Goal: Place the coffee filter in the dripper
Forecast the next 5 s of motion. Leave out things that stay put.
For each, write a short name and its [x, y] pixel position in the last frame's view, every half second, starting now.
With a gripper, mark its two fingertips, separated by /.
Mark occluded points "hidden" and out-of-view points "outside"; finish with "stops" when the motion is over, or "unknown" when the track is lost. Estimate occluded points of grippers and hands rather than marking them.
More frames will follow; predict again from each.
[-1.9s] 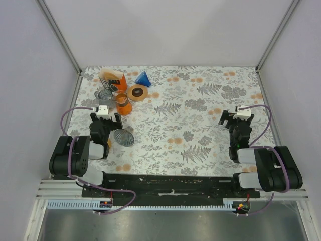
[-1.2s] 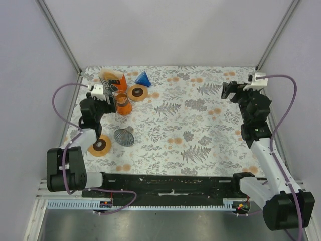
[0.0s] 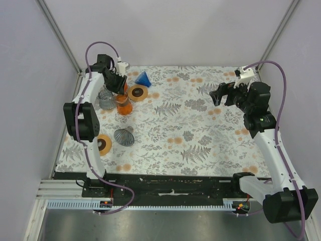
orange glass carafe: [123, 104] [157, 119] [169, 124] stops
wooden ring holder: [137, 93] hidden hidden [137, 93] [137, 93] [137, 93] [141, 96] [148, 90] [153, 95] [157, 106] [160, 104]
blue cone dripper: [143, 80] [143, 80] [143, 80] [143, 80] [143, 80] [143, 80] [145, 80] [146, 77] [142, 82] [139, 91] [142, 94]
robot's left gripper: [120, 92]/[124, 94] [152, 107]/[152, 107] [164, 110]/[171, 120] [136, 77]/[140, 79] [140, 88]/[147, 92] [140, 91]/[145, 93] [144, 93]/[144, 93] [151, 91]/[151, 91] [159, 101]/[159, 101] [161, 105]/[161, 105] [145, 83]/[150, 89]
robot's right gripper: [210, 93]/[227, 88] [209, 93]/[225, 89] [207, 94]/[223, 89] [206, 95]/[222, 89] [206, 95]/[222, 89] [206, 96]/[222, 90] [206, 96]/[223, 89] [183, 113]/[193, 96] [168, 110]/[173, 89] [163, 110]/[162, 101] [164, 105]/[164, 104]

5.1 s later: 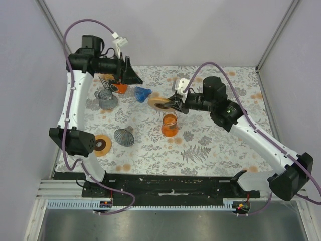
wooden ring holder: [160, 103] [169, 108] [172, 109] [172, 112] [172, 115] stops
blue cone dripper: [143, 94] [143, 94] [142, 92] [142, 85] [143, 80] [143, 82] [141, 87] [143, 93] [143, 100] [142, 109] [142, 125]
robot's left gripper: [138, 78]/[144, 83] [132, 83]/[140, 86] [132, 86]/[140, 89] [133, 86]/[140, 89] [133, 87]/[140, 89] [133, 87]/[140, 89] [134, 80]/[145, 85] [136, 83]/[145, 86] [142, 90]/[148, 91] [139, 99]/[146, 101] [137, 116]/[144, 117]
robot's right gripper: [165, 103]/[165, 102] [174, 103]/[174, 103] [176, 105]/[176, 105] [175, 108]/[176, 108] [176, 110]/[178, 112] [172, 111]/[176, 113] [174, 101]/[183, 101] [180, 101]/[190, 99] [181, 101]/[191, 99] stops

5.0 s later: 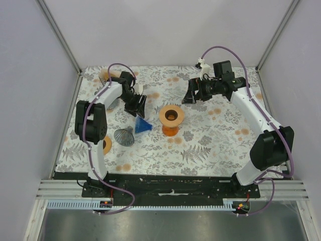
blue cone dripper: [142, 126] [142, 127] [145, 123] [150, 120] [154, 114] [156, 101] [164, 100] hidden hidden [173, 105] [172, 107]
robot's left gripper: [137, 116]/[144, 117] [135, 110]/[143, 112] [139, 120]/[146, 123] [142, 112]/[148, 116] [150, 113]/[154, 117] [145, 105]/[145, 105] [165, 116]/[165, 116] [166, 114]/[166, 114] [168, 99]/[168, 118] [146, 84]/[160, 90] [159, 105]/[167, 107]
robot's right gripper: [183, 102]/[193, 99] [183, 102]/[194, 98] [184, 103]/[194, 99] [184, 104]/[195, 100] [184, 105]/[195, 101] [184, 105]/[195, 101] [182, 85]/[195, 78] [169, 101]/[175, 95] [174, 99]/[174, 99] [177, 100]/[177, 100] [175, 105]/[175, 105]

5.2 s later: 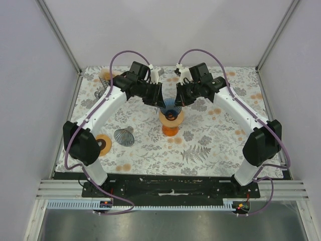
robot's left gripper: [163, 106]/[165, 107] [165, 109]/[165, 109] [166, 110]/[166, 110] [166, 110]/[166, 110] [160, 104]/[166, 106] [143, 80]/[154, 83] [86, 89]/[100, 86] [101, 74]/[110, 72] [107, 77]/[113, 75] [104, 77]/[111, 76] [108, 78]/[108, 78]
robot's right gripper: [175, 106]/[175, 106] [176, 108]/[176, 108] [176, 109]/[176, 109] [176, 108]/[176, 108] [175, 108]/[179, 106] [170, 102]/[182, 95] [180, 97]/[194, 88] [182, 95]/[196, 87] [180, 92]/[194, 84] stops

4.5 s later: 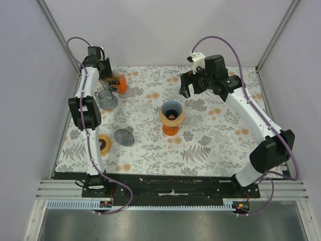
brown paper coffee filter: [112, 78] [109, 77] [106, 76] [105, 73] [101, 75] [99, 77] [98, 76] [98, 77] [101, 79] [106, 84] [111, 88]
robot's left gripper: [105, 77]/[111, 76] [108, 78]/[108, 78] [104, 69]/[104, 69] [104, 65]/[104, 65] [104, 64]/[104, 64] [77, 78]/[88, 75] [87, 81]/[90, 79] [88, 81]/[91, 79] [90, 82]/[93, 80] [96, 85]/[99, 82] [99, 89]/[102, 87]
robot's right gripper: [180, 92]/[194, 84] [180, 92]/[193, 85] [180, 92]/[193, 85] [180, 92]/[193, 83] [160, 92]/[171, 77] [158, 92]/[169, 77] [159, 93]/[170, 78] [159, 95]/[169, 80] [160, 95]/[171, 80] stops

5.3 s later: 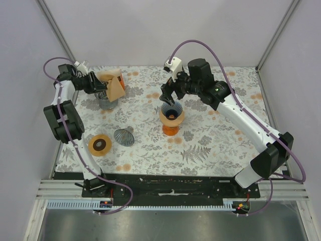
brown paper coffee filter: [115, 89] [133, 97] [135, 98] hidden hidden hidden [140, 84] [135, 78] [130, 76] [133, 79] [138, 84]
grey glass pitcher: [107, 99] [112, 99] [116, 100] [118, 100] stops
robot's left gripper: [104, 90]/[107, 88] [116, 94]/[122, 93] [128, 92]/[135, 98] [130, 94]/[133, 103] [131, 95]/[132, 104] [131, 95]/[132, 99] [133, 88]/[133, 88] [129, 76]/[129, 76] [134, 83]/[134, 83] [136, 85]/[136, 85] [136, 87]/[136, 87]
robot's right gripper: [160, 98]/[170, 83] [161, 98]/[171, 84] [161, 99]/[171, 85] [165, 98]/[175, 82] [166, 99]/[176, 83] [166, 100]/[176, 84] [168, 98]/[179, 82] [150, 80]/[165, 68] [134, 86]/[143, 77] [138, 83]/[144, 77] [138, 79]/[138, 79]

